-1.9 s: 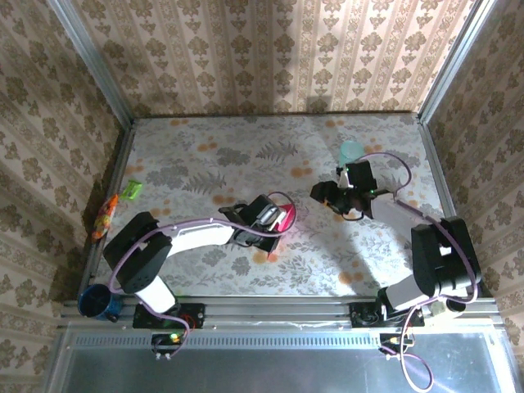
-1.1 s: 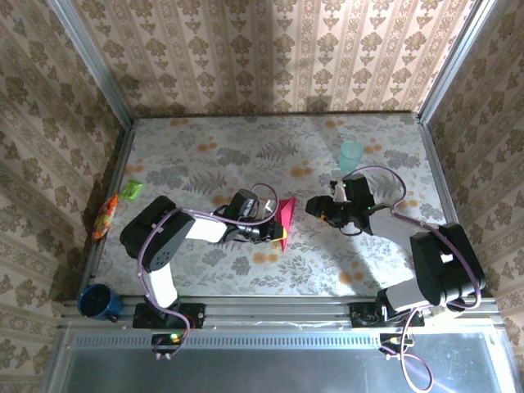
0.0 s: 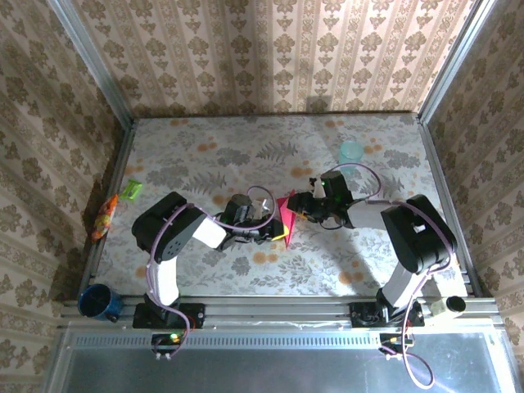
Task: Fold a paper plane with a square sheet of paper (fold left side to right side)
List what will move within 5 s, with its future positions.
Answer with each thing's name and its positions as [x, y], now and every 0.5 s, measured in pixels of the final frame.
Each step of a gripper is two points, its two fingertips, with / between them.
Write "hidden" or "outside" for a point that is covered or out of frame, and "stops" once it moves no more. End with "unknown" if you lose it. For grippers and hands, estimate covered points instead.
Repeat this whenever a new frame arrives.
robot's left gripper: [288, 232]/[288, 232] [288, 232]/[289, 232] [289, 231]/[289, 231] [278, 224]/[283, 221] [280, 221]/[285, 218] [284, 222]/[285, 221] stops

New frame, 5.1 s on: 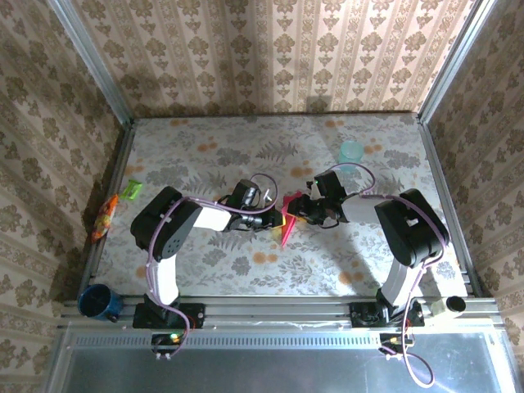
robot's left gripper: [285, 223]/[285, 223] [285, 223]/[285, 223] [285, 224]/[285, 224] [285, 224]/[285, 224] [285, 224]/[285, 224] [285, 224]/[285, 224] [285, 224]/[285, 224] [278, 222]/[280, 221] [280, 219]/[280, 219] [291, 227]/[291, 227] [289, 233]/[289, 233]

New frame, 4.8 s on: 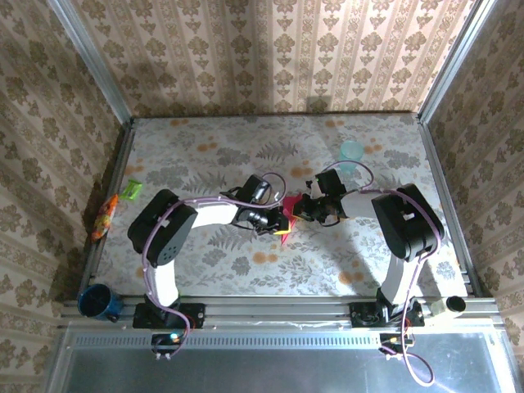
robot's right gripper: [295, 214]/[295, 214] [295, 214]/[295, 214] [293, 207]/[294, 208] [287, 219]/[288, 219] [290, 223]/[290, 223] [294, 218]/[294, 218] [300, 209]/[300, 209] [307, 198]/[307, 199] [317, 180]/[317, 181] [300, 202]/[301, 203] [293, 212]/[294, 212]

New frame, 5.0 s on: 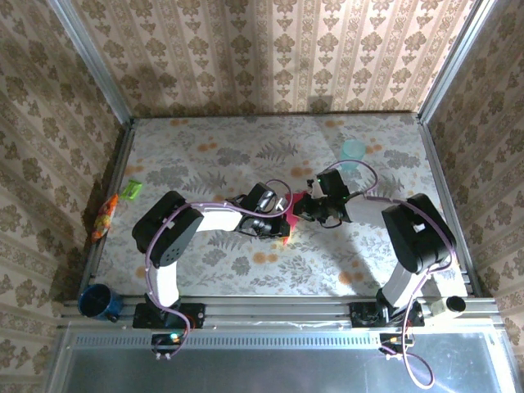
robot's left gripper: [289, 236]/[289, 236] [288, 235]/[288, 235] [291, 235]/[291, 235] [292, 242]/[292, 242] [290, 245]/[290, 245] [290, 246]/[290, 246] [288, 247]/[288, 247] [290, 234]/[291, 234] [293, 238]/[293, 238] [292, 241]/[292, 241] [290, 247]/[291, 247]

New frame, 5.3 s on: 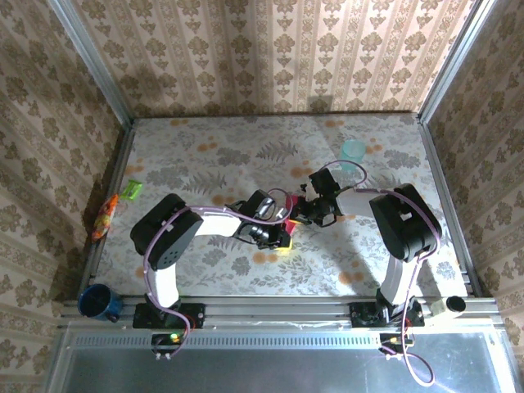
robot's left gripper: [290, 247]/[290, 247] [290, 232]/[290, 232] [290, 235]/[290, 235] [290, 236]/[290, 236] [289, 230]/[290, 230] [293, 226]/[293, 226] [289, 236]/[289, 236] [277, 222]/[279, 222] [243, 204]/[256, 205] [211, 199]/[235, 200] [199, 204]/[224, 203]
robot's right gripper: [291, 219]/[292, 220] [291, 219]/[291, 219] [289, 218]/[290, 219] [294, 208]/[294, 209] [295, 210]/[295, 210] [294, 210]/[295, 210] [294, 212]/[294, 212] [296, 207]/[297, 207] [306, 202]/[319, 205] [296, 209]/[325, 212] [276, 213]/[302, 211]

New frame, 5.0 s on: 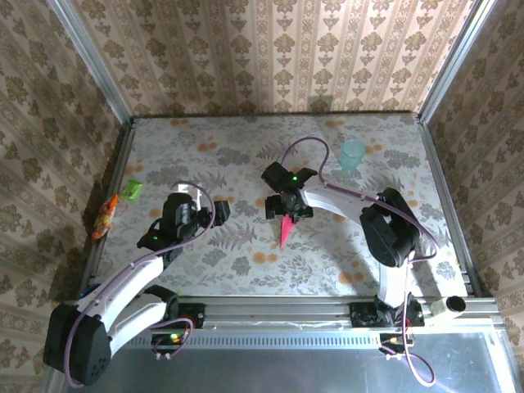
pink paper: [290, 214] [290, 215] [291, 217] [294, 203] [291, 199] [284, 208] stops
robot's left gripper: [199, 204]/[224, 203] [196, 205]/[222, 203] [197, 205]/[222, 204] [195, 196]/[221, 196] [207, 170]/[232, 186] [232, 187]/[247, 212] stops
robot's right gripper: [276, 213]/[302, 211] [281, 216]/[296, 214] [288, 215]/[291, 215] [296, 207]/[297, 207] [298, 200]/[298, 200] [293, 211]/[293, 211] [291, 211]/[296, 212] [289, 204]/[300, 204] [282, 215]/[293, 214] [283, 218]/[292, 217] [285, 218]/[290, 218]

